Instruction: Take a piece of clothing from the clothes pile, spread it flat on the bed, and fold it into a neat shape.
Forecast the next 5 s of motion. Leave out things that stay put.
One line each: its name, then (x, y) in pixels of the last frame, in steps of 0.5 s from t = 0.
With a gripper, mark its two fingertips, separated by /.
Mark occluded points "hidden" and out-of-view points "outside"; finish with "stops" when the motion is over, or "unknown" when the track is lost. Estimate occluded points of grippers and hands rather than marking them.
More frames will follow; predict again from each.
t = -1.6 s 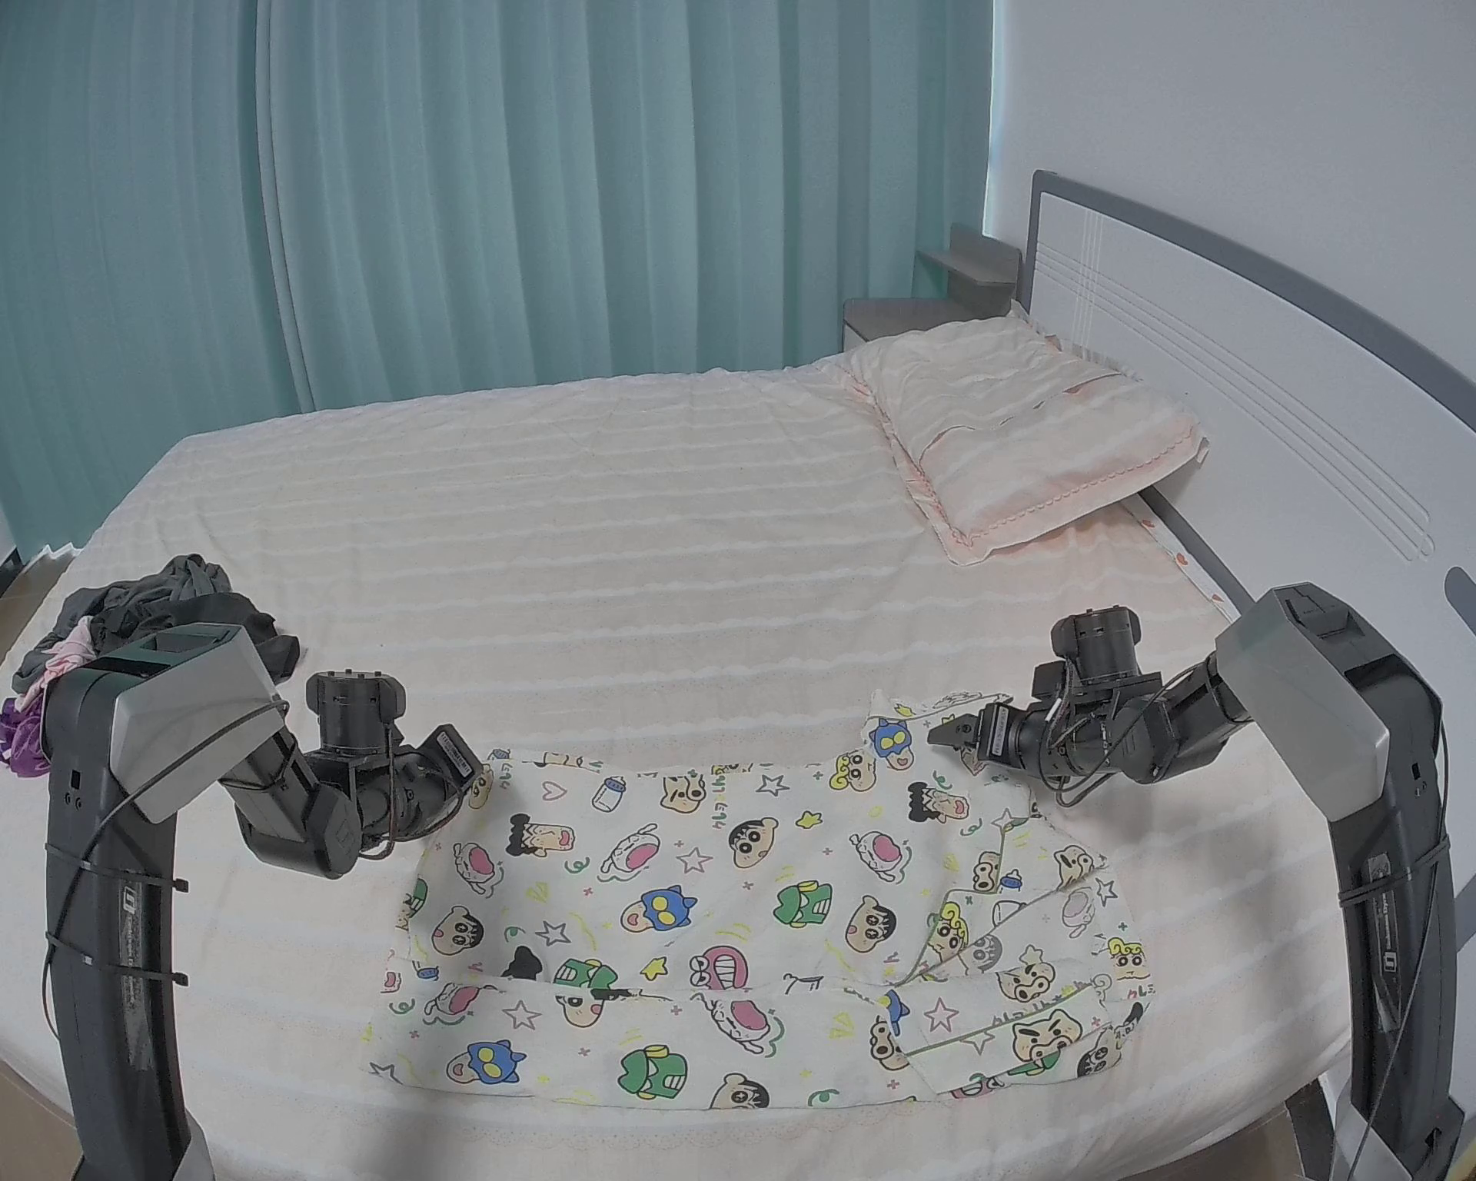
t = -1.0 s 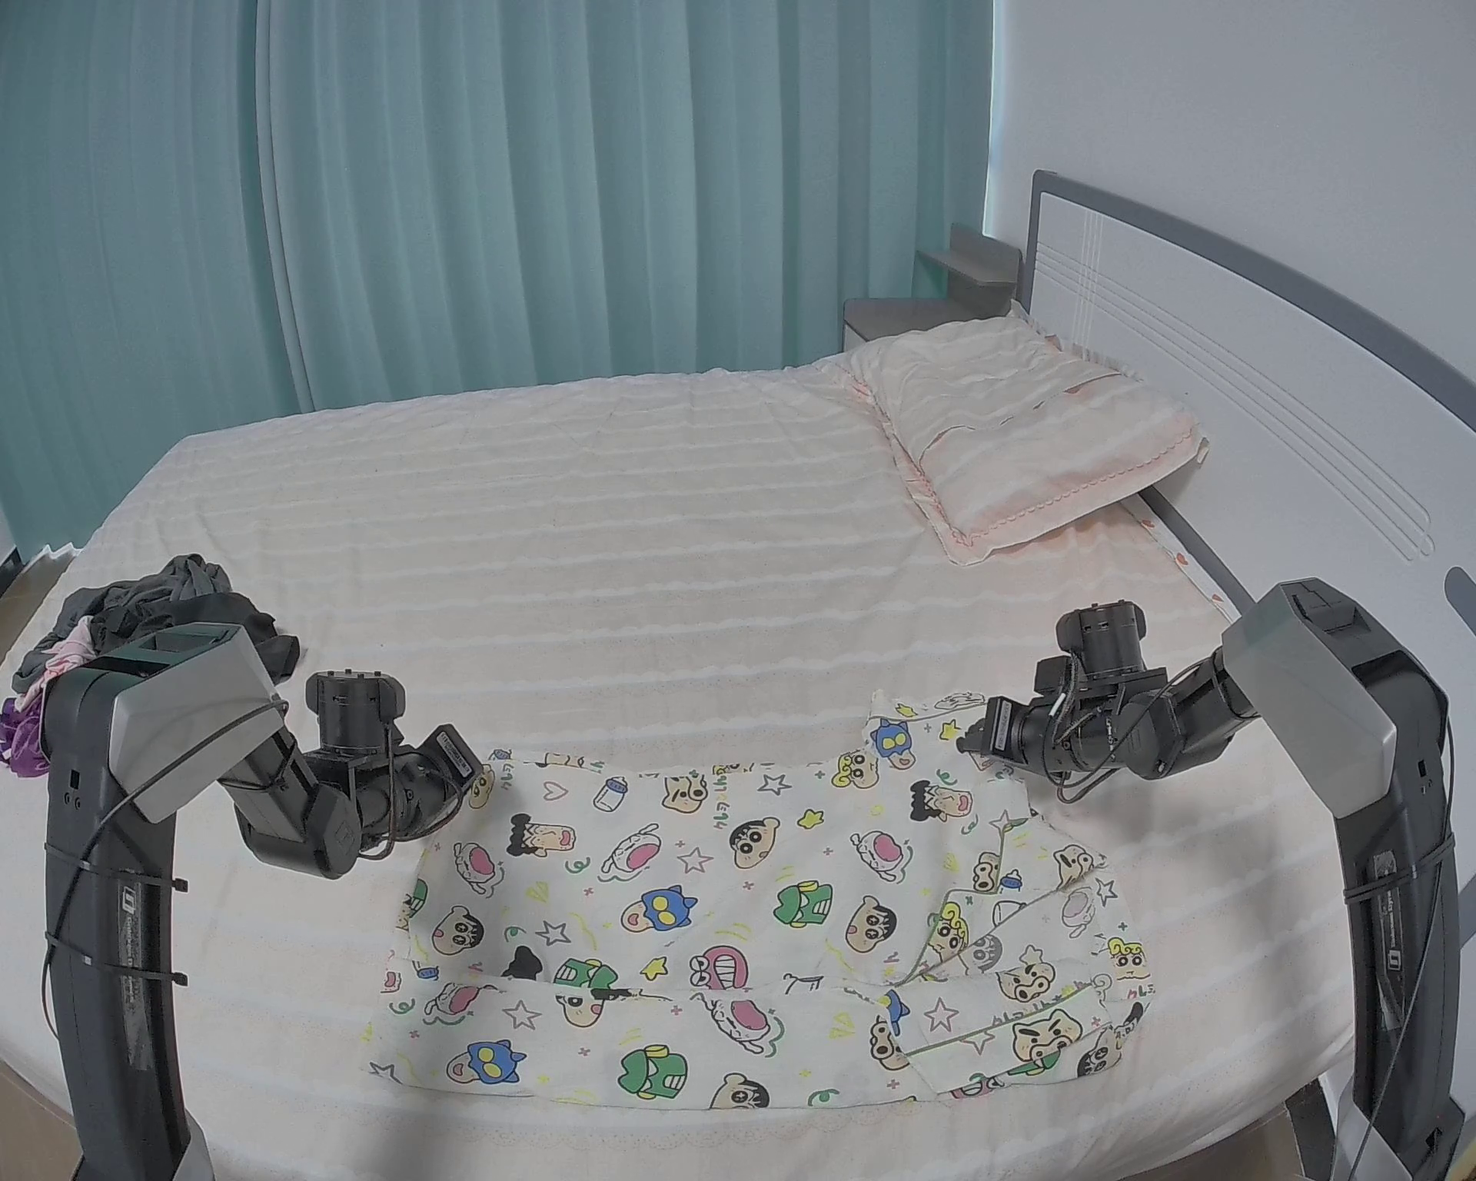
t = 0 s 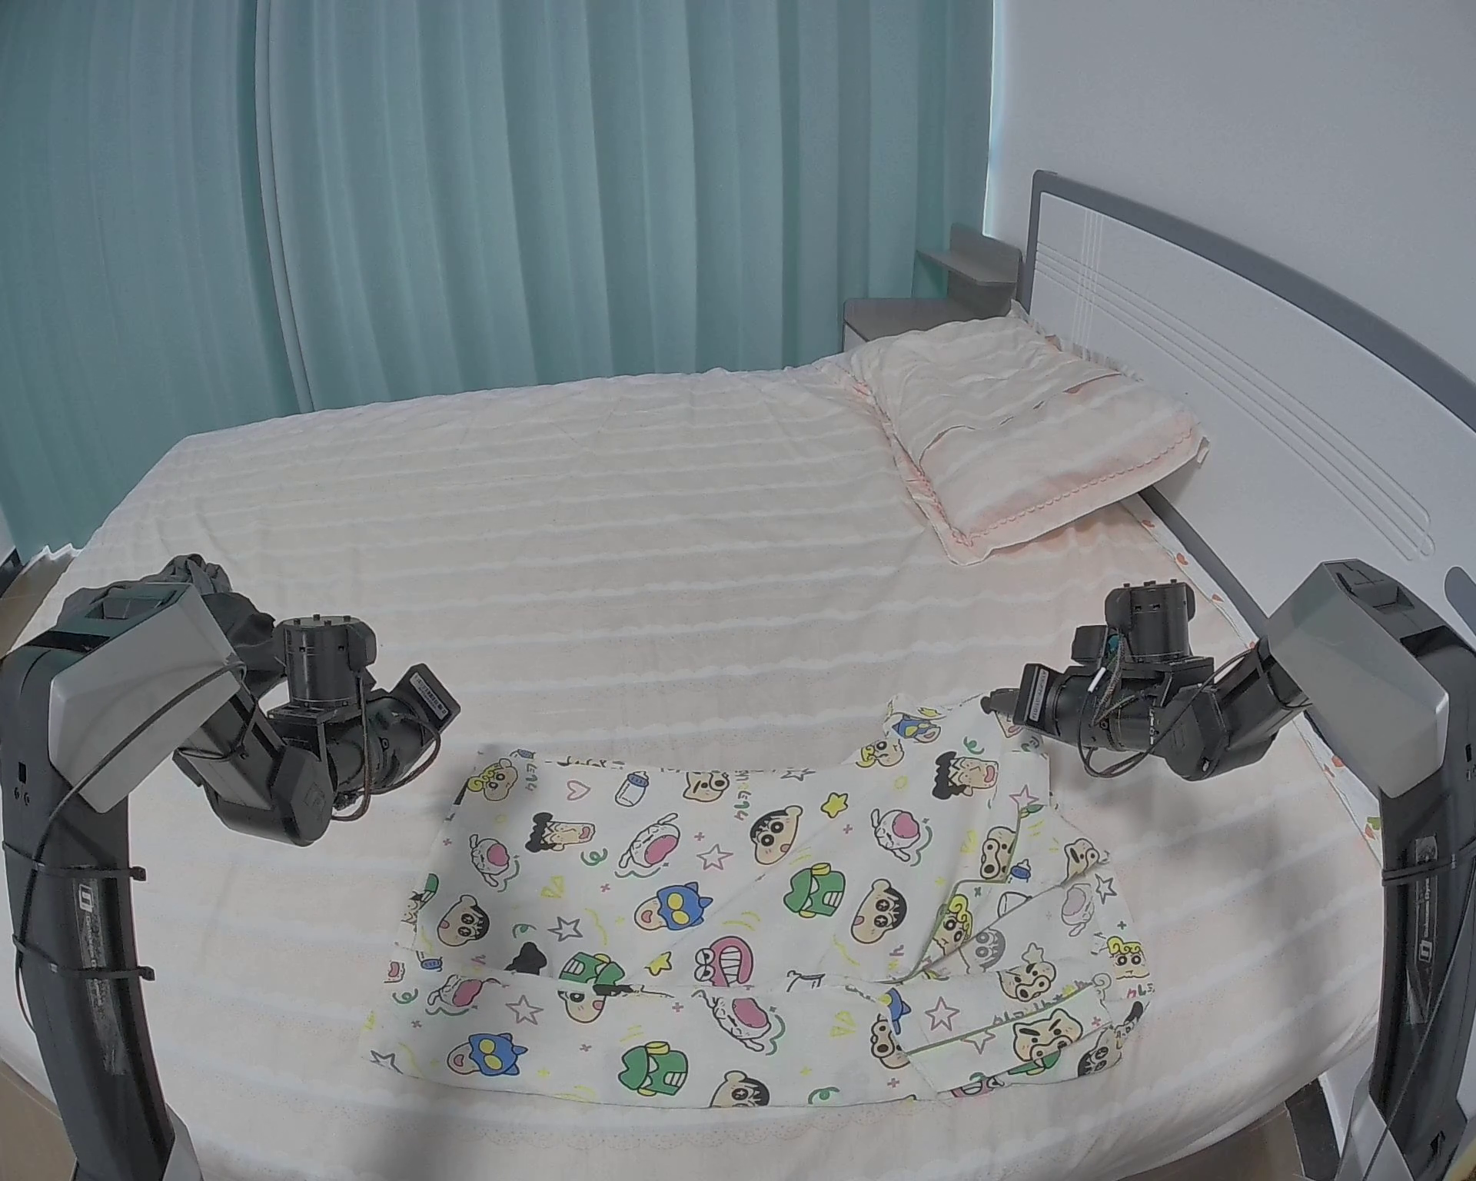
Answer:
robot's left gripper: (451, 711)/(454, 708) (441, 745)/(498, 692) (480, 766)/(543, 719) (477, 765)/(544, 724) (507, 763)/(533, 746) (505, 747)/(508, 745) (489, 722)/(492, 720) (486, 708)/(489, 705) (480, 702)/(483, 700) (466, 716)/(470, 714) (457, 761)/(460, 759)
robot's right gripper: (998, 703)/(1001, 704) (1001, 727)/(1004, 728) (1001, 739)/(1004, 740) (1001, 737)/(1004, 738) (1003, 733)/(1006, 734) (1006, 711)/(1009, 712) (1008, 700)/(1011, 701) (1010, 690)/(1013, 691) (1014, 691)/(1017, 692) (1029, 724)/(1032, 725) (1044, 780)/(1047, 781)

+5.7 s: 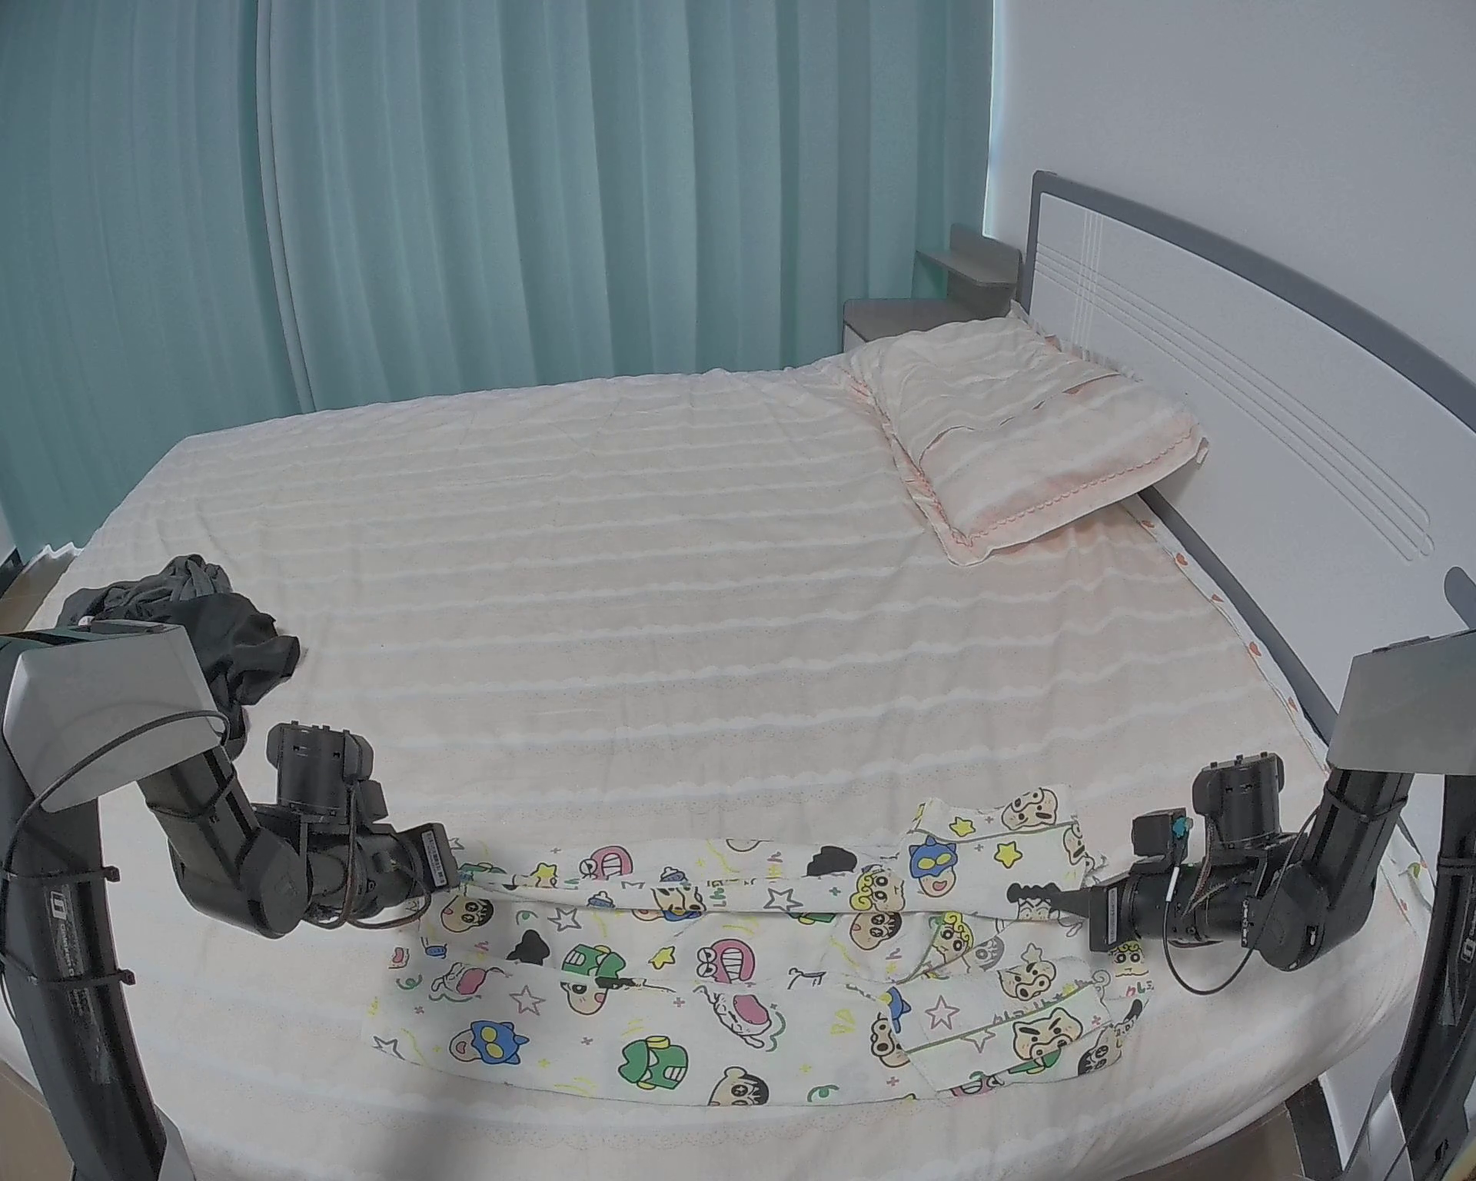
robot's left gripper: (446, 867)/(450, 866) (443, 898)/(446, 898) (445, 908)/(450, 907) (448, 907)/(452, 907) (448, 906)/(452, 905) (446, 904)/(450, 903) (443, 898)/(447, 897) (425, 917)/(472, 907) (369, 904)/(437, 861) (372, 857)/(395, 763) (369, 853)/(391, 757)
robot's right gripper: (1057, 898)/(1060, 897) (1062, 930)/(1065, 929) (1026, 928)/(1095, 907) (1012, 887)/(1079, 887) (1034, 893)/(1043, 892) (1056, 922)/(1059, 921) (1065, 957)/(1068, 957) (1045, 988)/(1086, 980) (1067, 952)/(1136, 942) (1047, 918)/(1117, 916) (1034, 934)/(1071, 932)

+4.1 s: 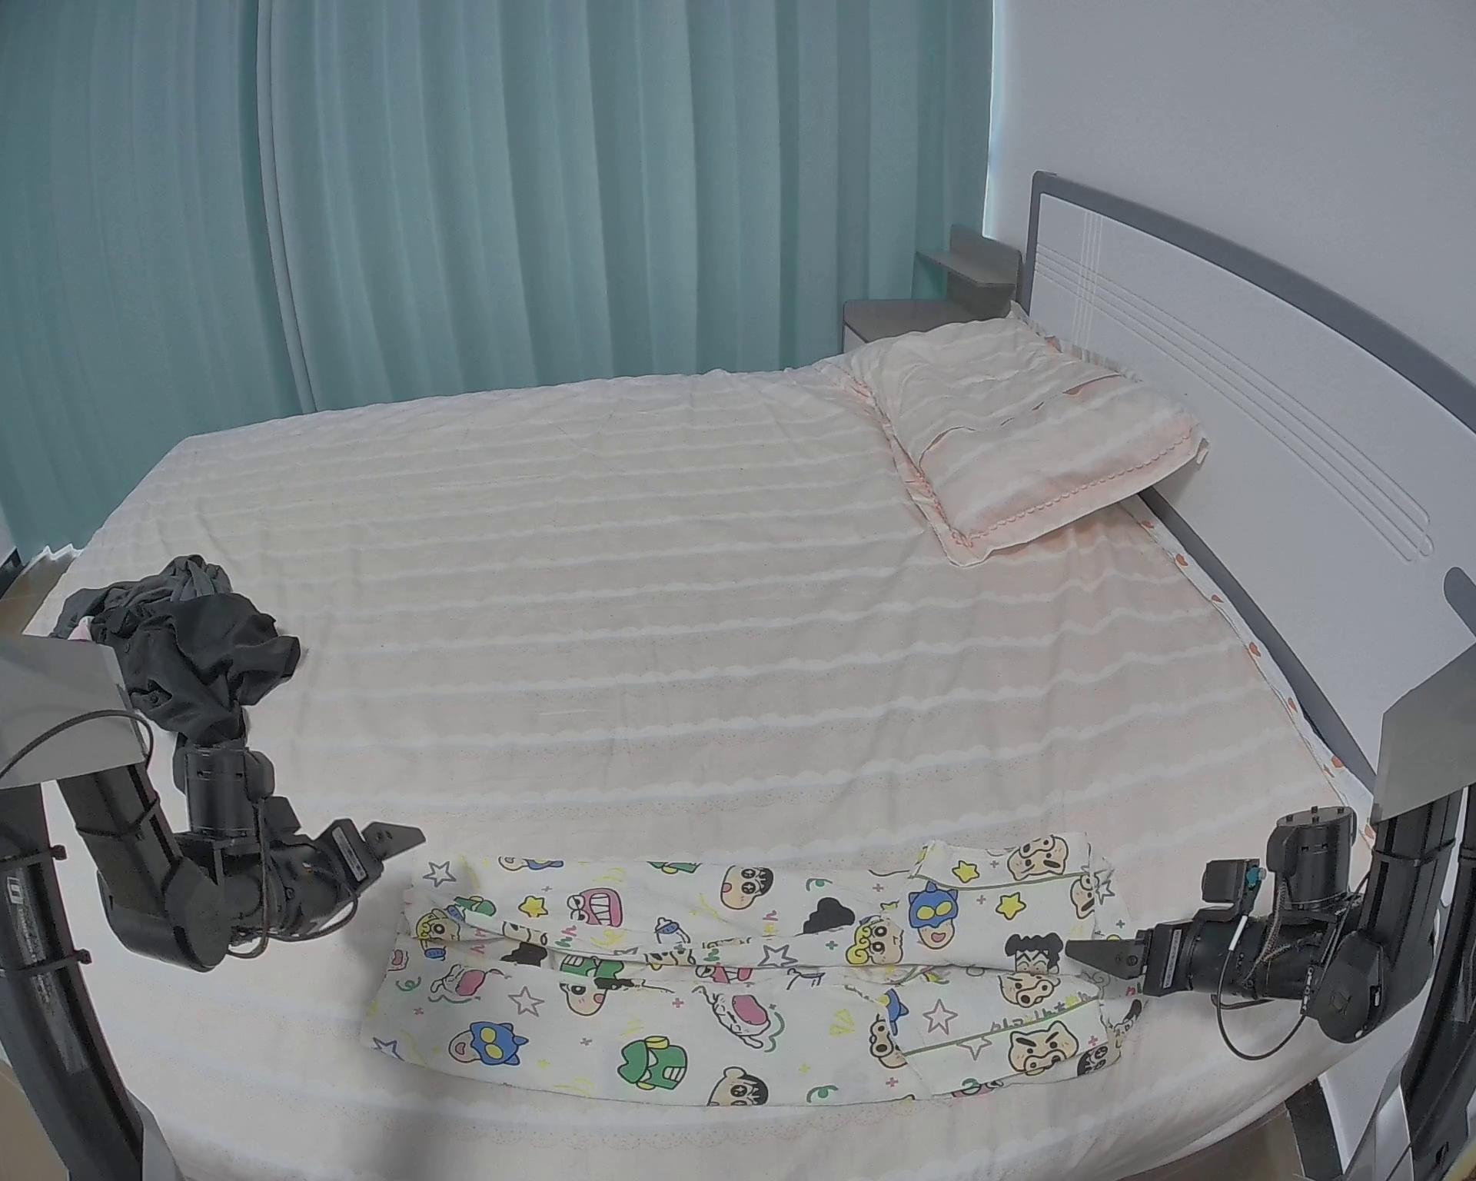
robot's left gripper: (359, 891)/(421, 838) (372, 855)/(394, 760) stops
robot's right gripper: (1071, 945)/(1139, 936) (1034, 916)/(1105, 914) (1052, 938)/(1064, 937) (1073, 962)/(1080, 961) (1070, 921)/(1142, 919) (1054, 848)/(1127, 846) (1029, 860)/(1099, 859) (1065, 839)/(1068, 839) (1048, 834)/(1067, 833) (1030, 853)/(1104, 847) (1057, 850)/(1065, 849)

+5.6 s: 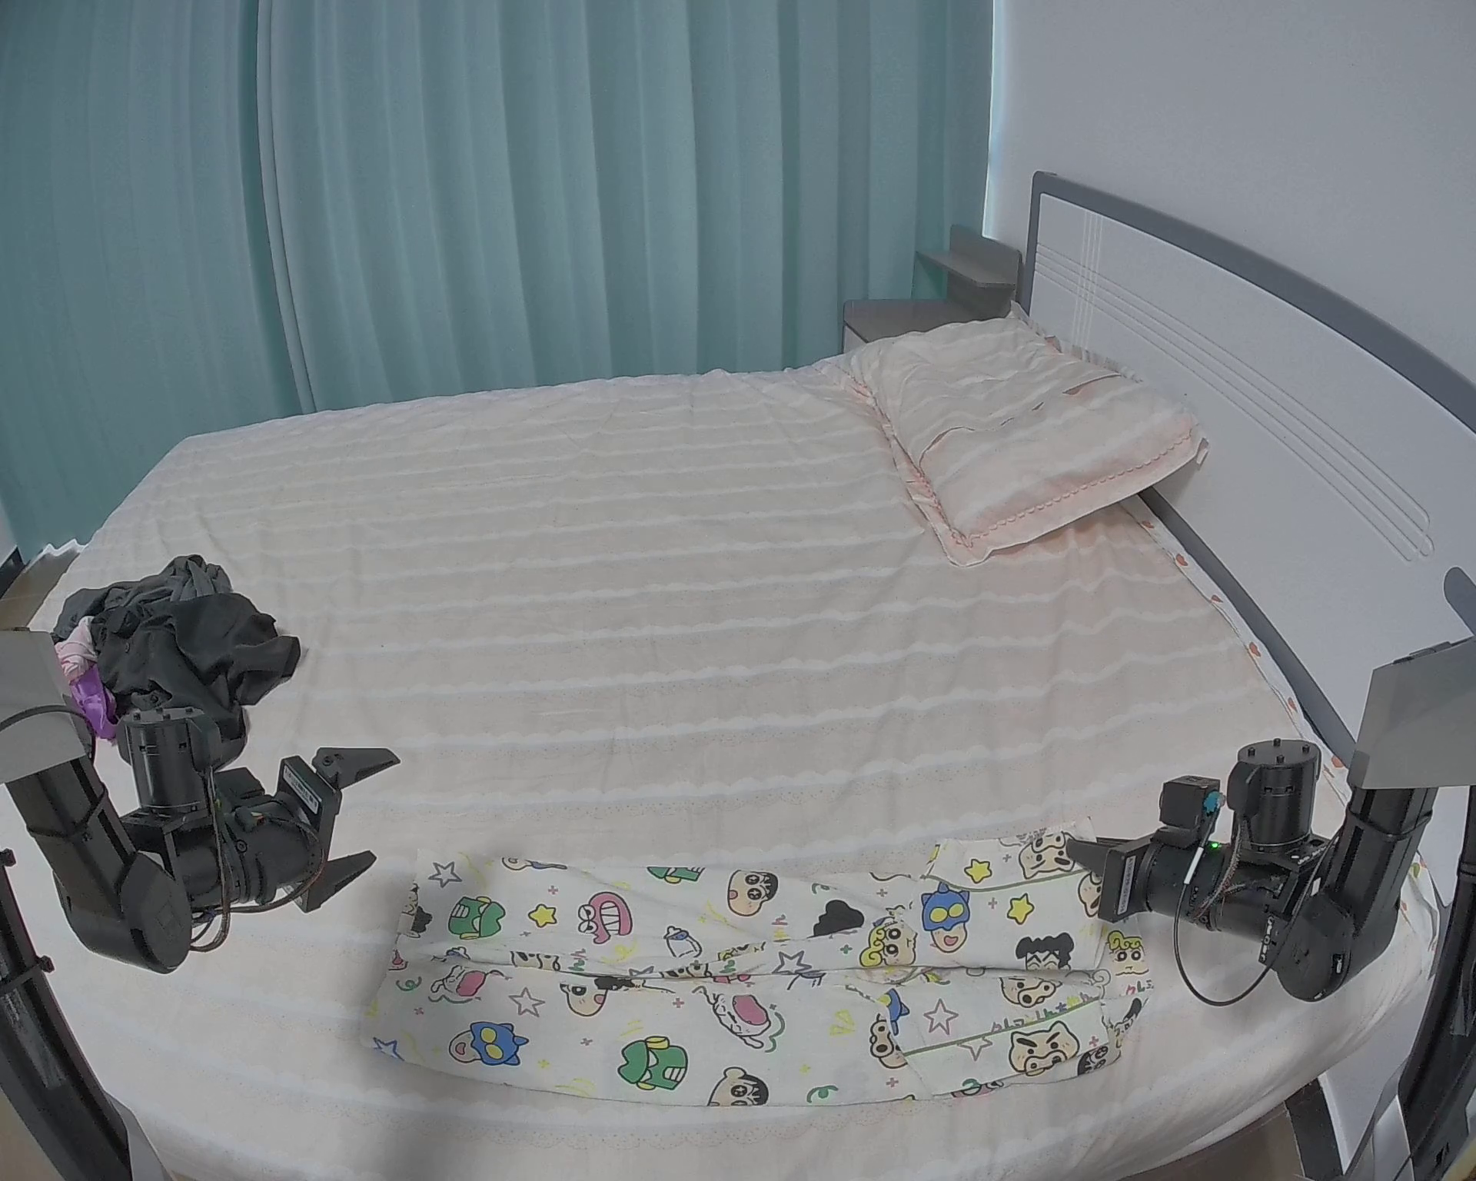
white cartoon-print shirt: (763, 971) (763, 971) (763, 971) (762, 945) (775, 934) (830, 941) stops
robot's left gripper: (371, 854)/(393, 761) (372, 855)/(394, 763) (392, 870)/(421, 781) (410, 886)/(448, 802) (412, 880)/(451, 796) (404, 882)/(454, 806) (468, 882)/(551, 834) (505, 897)/(591, 861) (507, 899)/(595, 869) (539, 886)/(548, 883) (537, 844)/(541, 842)
robot's right gripper: (1070, 844)/(1074, 843) (1061, 834)/(1066, 833) (1046, 817)/(1121, 823) (1040, 832)/(1108, 857) (1037, 836)/(1105, 859) (1040, 837)/(1107, 859) (1038, 840)/(1106, 861) (1035, 847)/(1102, 867) stops

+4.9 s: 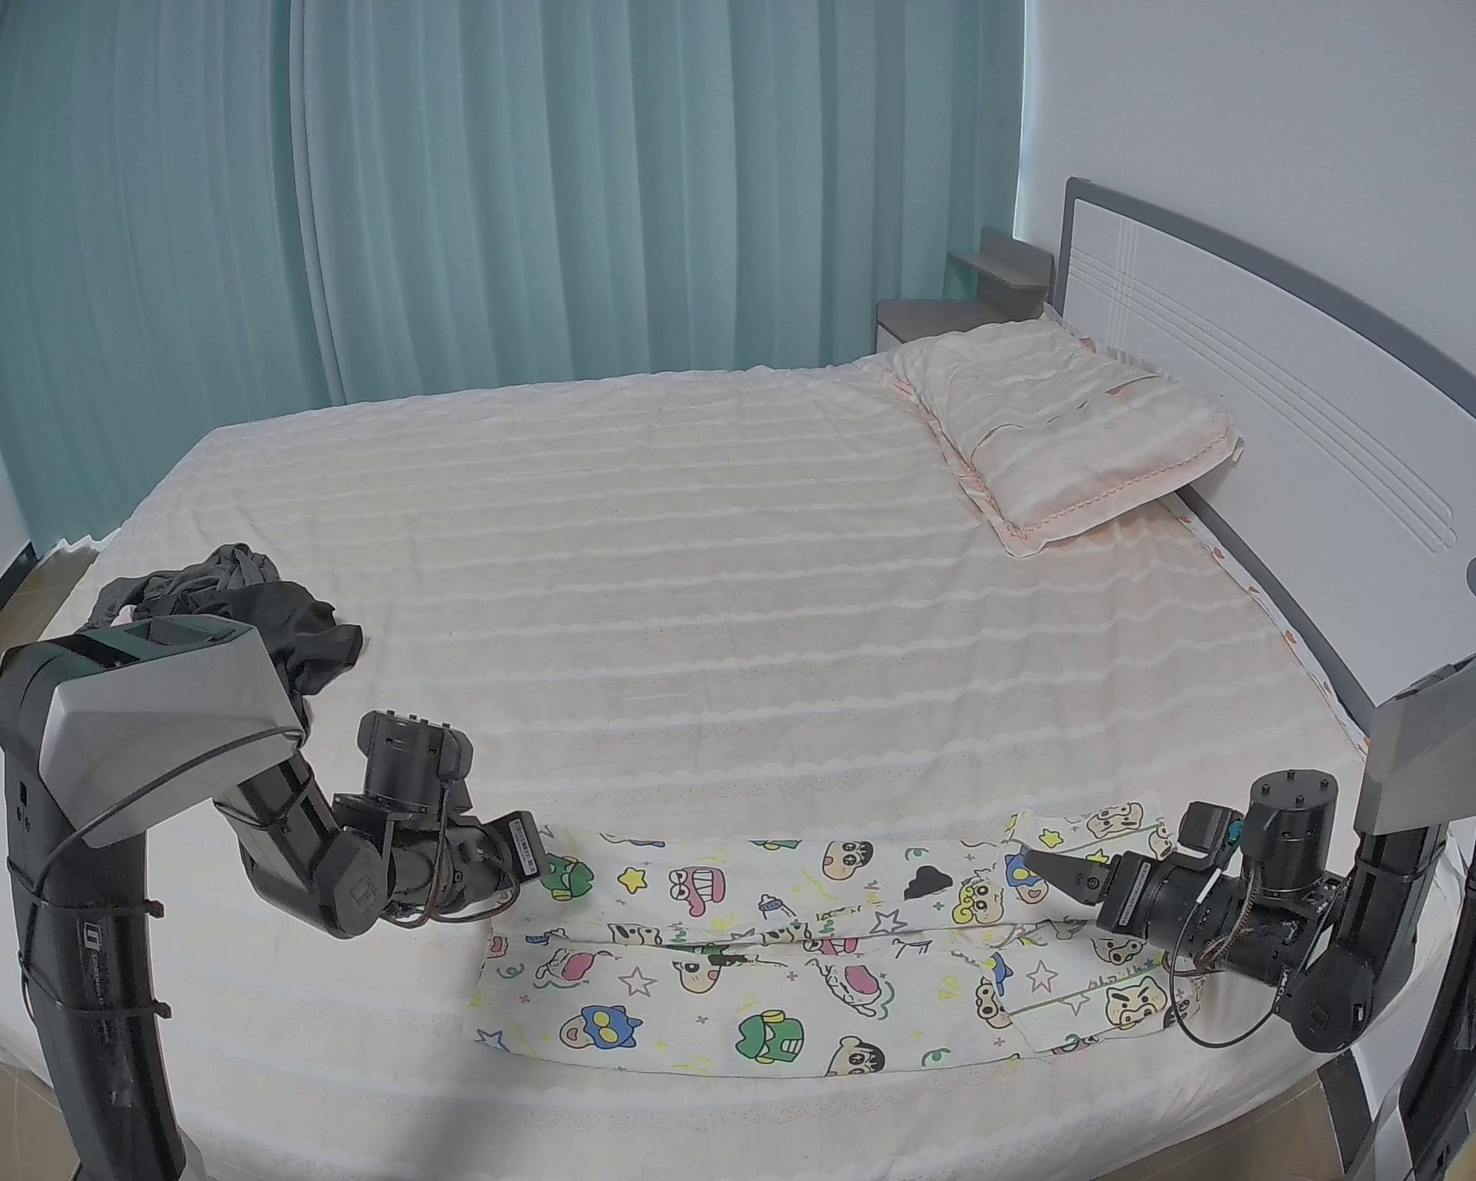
robot's left gripper: (536, 858)/(539, 857) (540, 831)/(544, 829) (516, 850)/(574, 829) (472, 823)/(557, 777) (555, 837)/(630, 759) (564, 890)/(653, 838) (516, 913)/(606, 868) (505, 867)/(592, 808) (495, 861)/(582, 799) (505, 888)/(595, 831) (510, 912)/(600, 859)
robot's right gripper: (1030, 856)/(1099, 876) (1028, 861)/(1097, 880) (1027, 863)/(1096, 882) (1027, 863)/(1096, 881) (1028, 864)/(1097, 882) (1025, 871)/(1095, 888) (1032, 868)/(1101, 886) (1083, 892)/(1158, 899) (1090, 908)/(1167, 913) (1130, 922)/(1133, 922) (1152, 921)/(1155, 921)

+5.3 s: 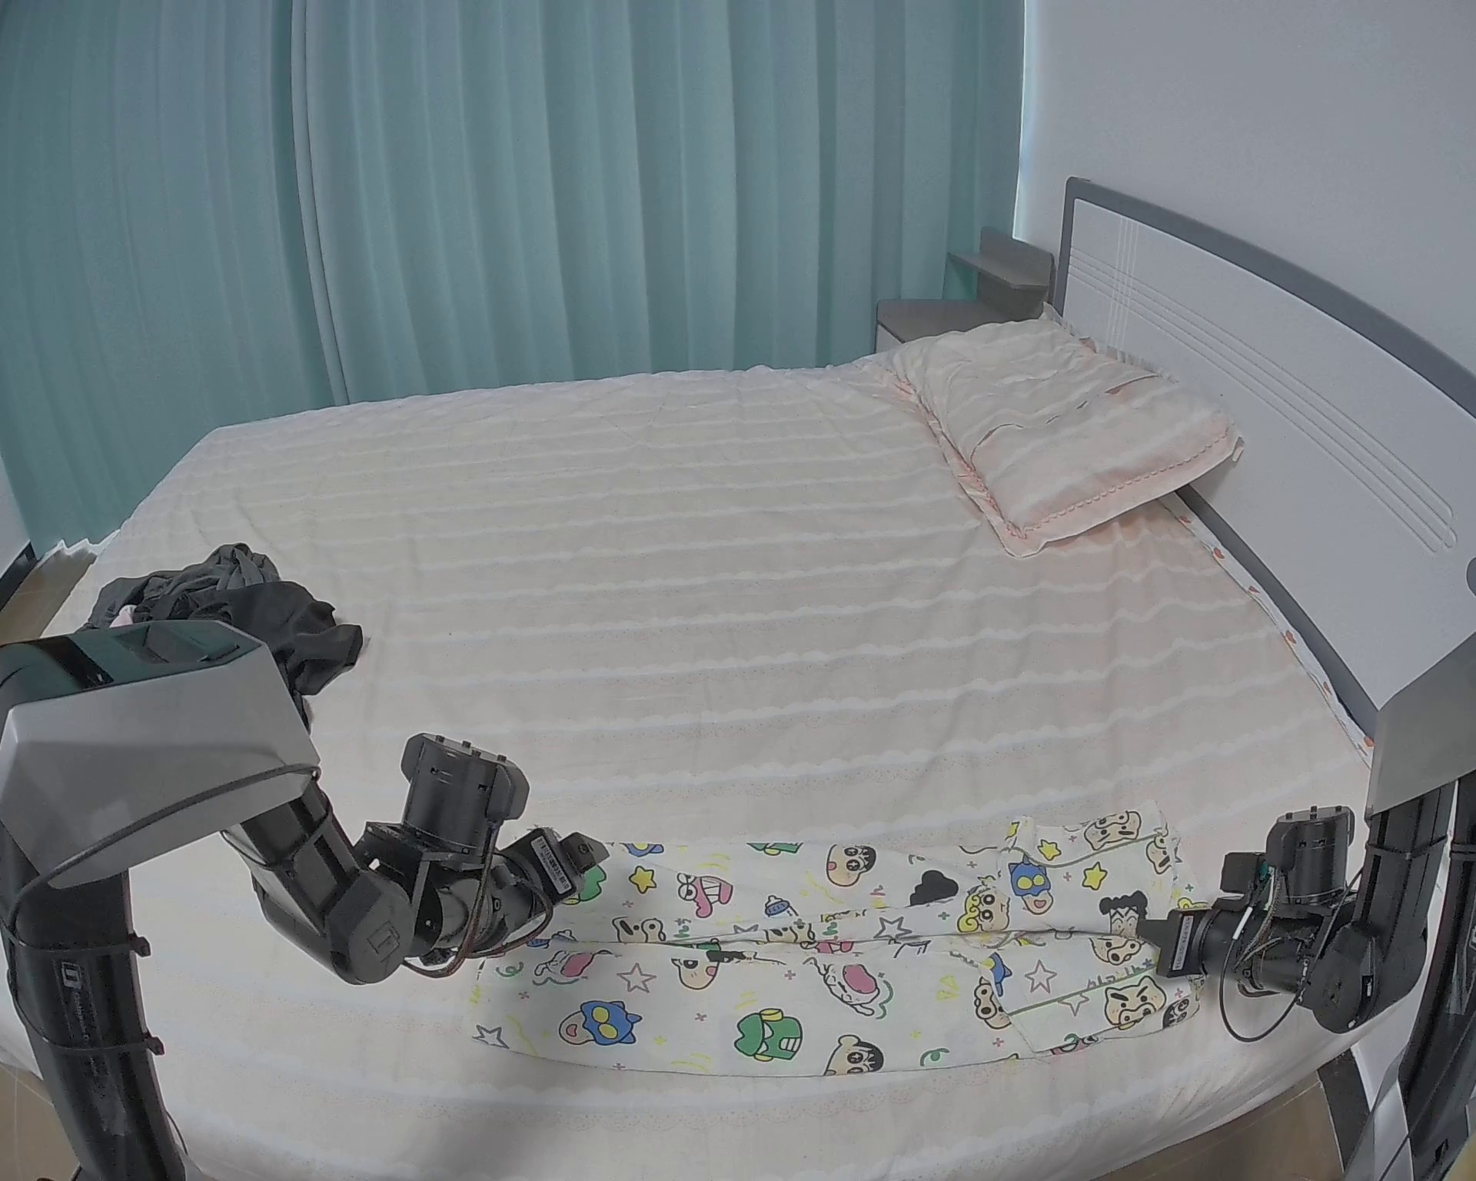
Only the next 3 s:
robot's left gripper: (508, 909)/(598, 855) (480, 891)/(580, 869) (476, 940)/(575, 943) (484, 937)/(580, 924) (488, 929)/(581, 909) (480, 924)/(572, 901) (482, 931)/(577, 918)
robot's right gripper: (1141, 924)/(1161, 923) (1119, 904)/(1197, 900) stops

